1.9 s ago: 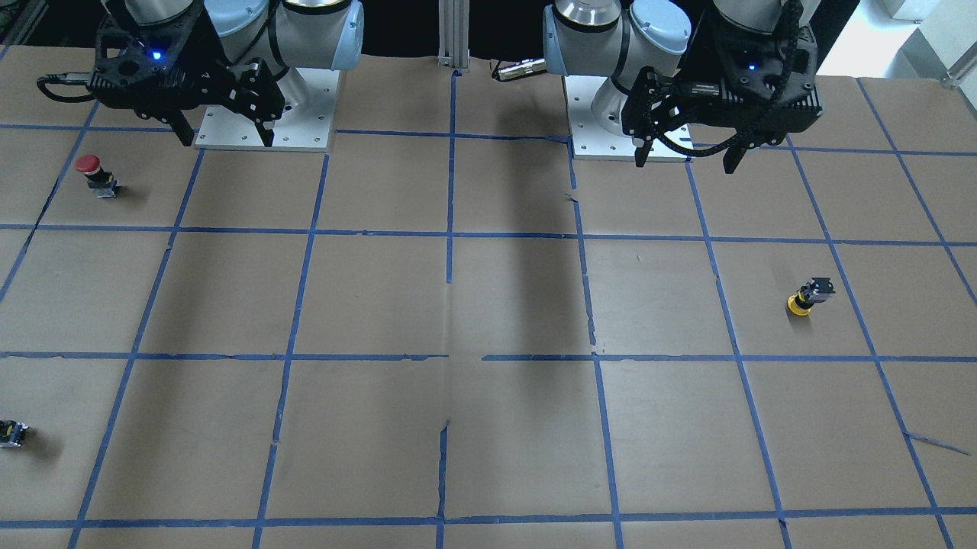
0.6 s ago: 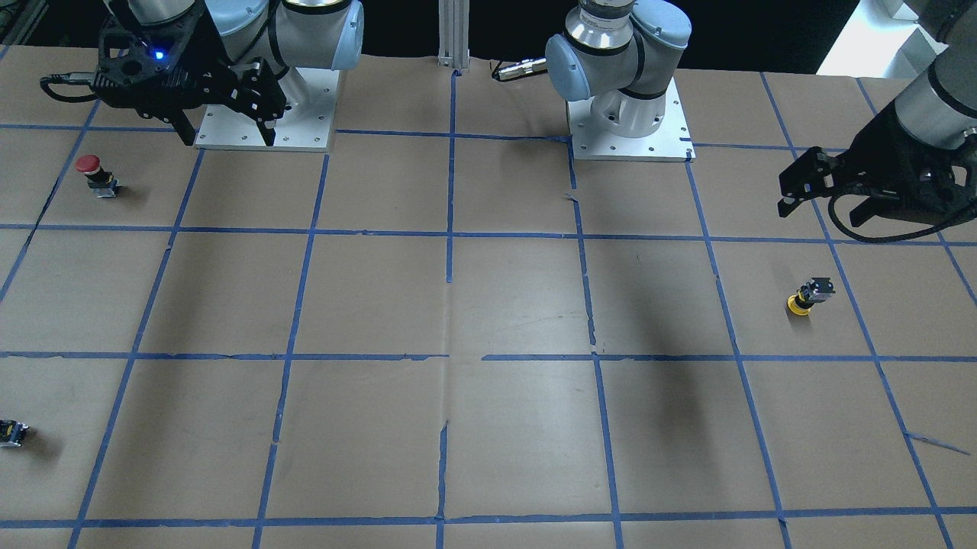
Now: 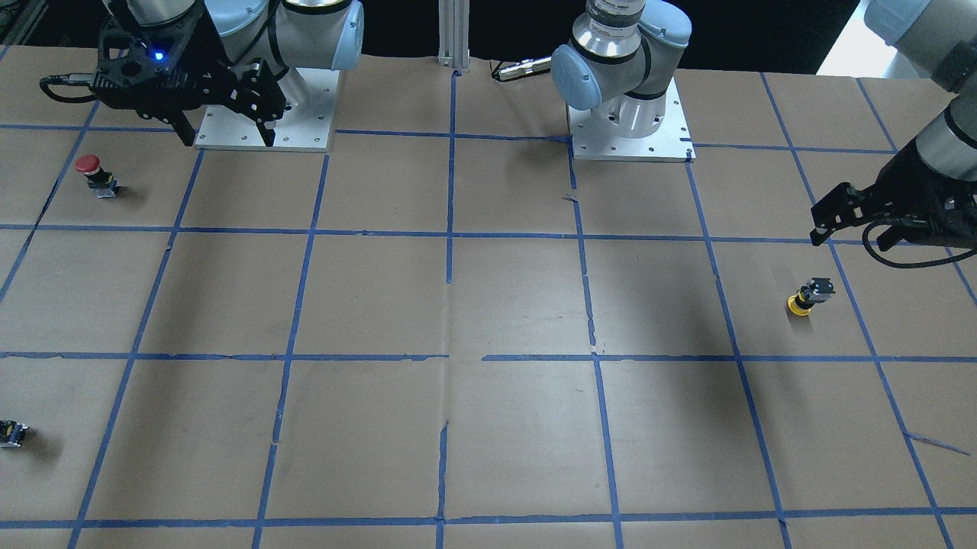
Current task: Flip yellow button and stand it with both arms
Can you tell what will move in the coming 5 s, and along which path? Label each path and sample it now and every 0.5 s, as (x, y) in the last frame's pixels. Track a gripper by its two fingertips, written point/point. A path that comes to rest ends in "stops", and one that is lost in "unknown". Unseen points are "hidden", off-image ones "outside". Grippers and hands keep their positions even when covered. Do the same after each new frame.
yellow push button: (811, 296) (811, 296) (811, 296) (811, 296) (811, 296) (812, 295) (779, 282) (676, 246) (573, 209) (506, 150) (451, 83)
robot's left gripper: (874, 255)/(815, 253) (871, 270)/(819, 273) (866, 288)/(817, 290) (846, 287)/(801, 288) (840, 288)/(799, 289) (831, 291)/(811, 291) (806, 281)/(784, 279) (712, 264)/(691, 257) (585, 205)/(564, 190) (489, 121)/(471, 94) (457, 70)/(445, 34)
robot's right gripper: (268, 141)/(196, 141) (267, 139)/(195, 139) (267, 135)/(195, 135) (268, 135)/(196, 135) (267, 136)/(194, 135) (268, 137)/(196, 137) (268, 139)/(196, 139) (275, 142)/(207, 138) (312, 142)/(262, 135) (317, 141)/(292, 124) (316, 143)/(310, 115)

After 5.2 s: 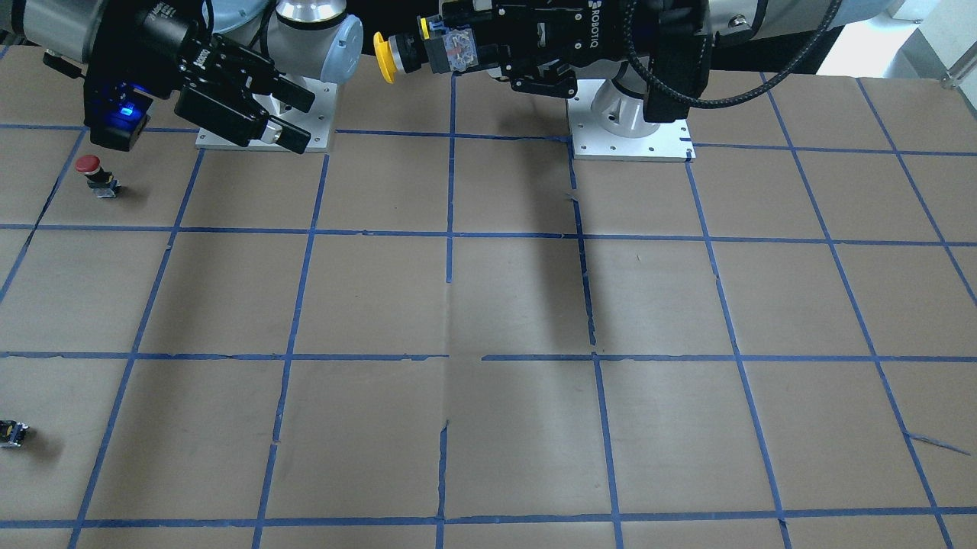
yellow push button: (426, 52) (414, 42) (408, 34) (406, 26) (403, 19) (403, 16) (393, 25) (380, 37) (367, 50) (340, 78) (267, 115)
robot's left gripper: (449, 62)/(440, 21) (436, 57)/(431, 14) (427, 50)/(423, 7) (425, 35)/outside (424, 33)/outside (424, 31)/outside (424, 30)/outside (436, 45)/outside (443, 47)/outside (451, 55)/outside (482, 121)/(450, 45)
robot's right gripper: (307, 141)/(311, 104) (286, 101)/(312, 53) (315, 67)/(340, 16) (357, 63)/(369, 9) (355, 44)/outside (367, 39)/outside (379, 29)/(385, 2) (379, 26)/outside (350, 60)/(356, 34) (321, 95)/(320, 75) (266, 127)/(250, 116)

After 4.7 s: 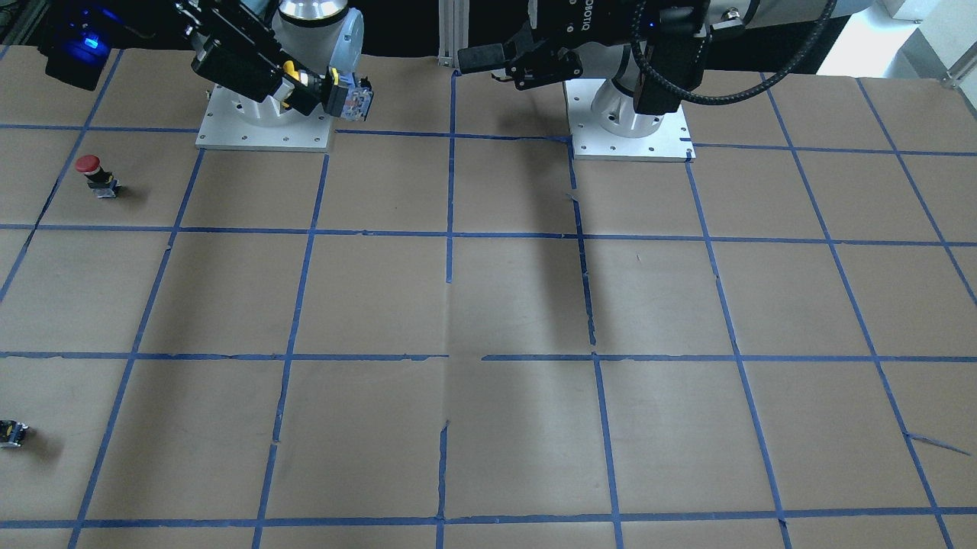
yellow push button: (328, 90) (232, 130) (139, 169) (78, 211) (57, 232) (54, 243) (51, 254) (53, 263) (58, 271) stops
robot's left gripper: (457, 69)/outside (501, 149)/(460, 84) (539, 200)/(475, 171) (655, 167)/(578, 156) (734, 144)/(656, 141) (725, 178)/(651, 176) (720, 183)/(647, 180) (720, 185)/(647, 183) stops
robot's right gripper: (306, 108)/(301, 91) (239, 137)/(218, 129) (157, 170)/(128, 175) (100, 206)/(71, 220) (67, 227)/(42, 246) (65, 242)/(46, 262) (67, 247)/(51, 268) (79, 256)/(67, 277) (76, 258)/(64, 279) (77, 250)/(58, 284) (61, 240)/(27, 278)

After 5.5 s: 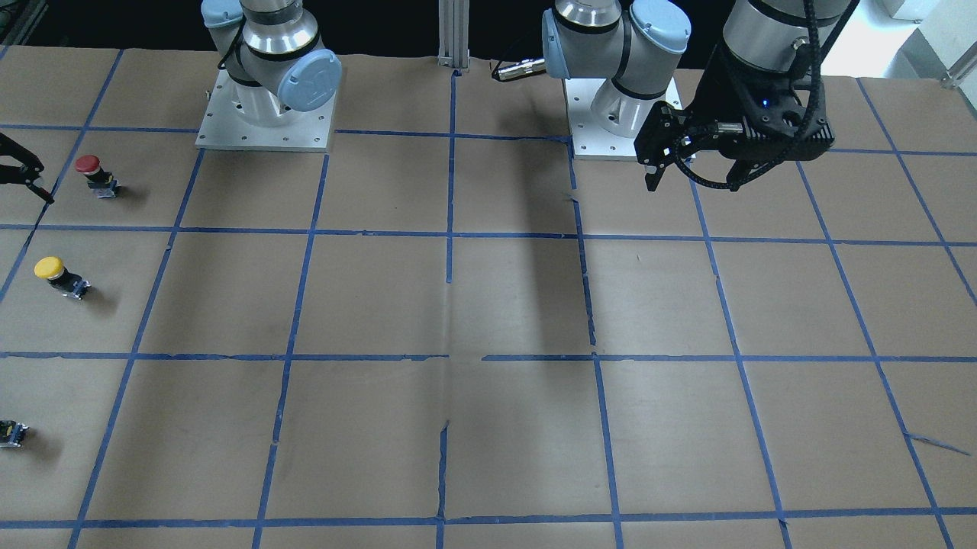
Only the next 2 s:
robot's right gripper: (53, 204)/outside (120, 154)/(52, 176) (200, 135)/(134, 140) (264, 136)/(197, 135) (257, 147)/(187, 144)

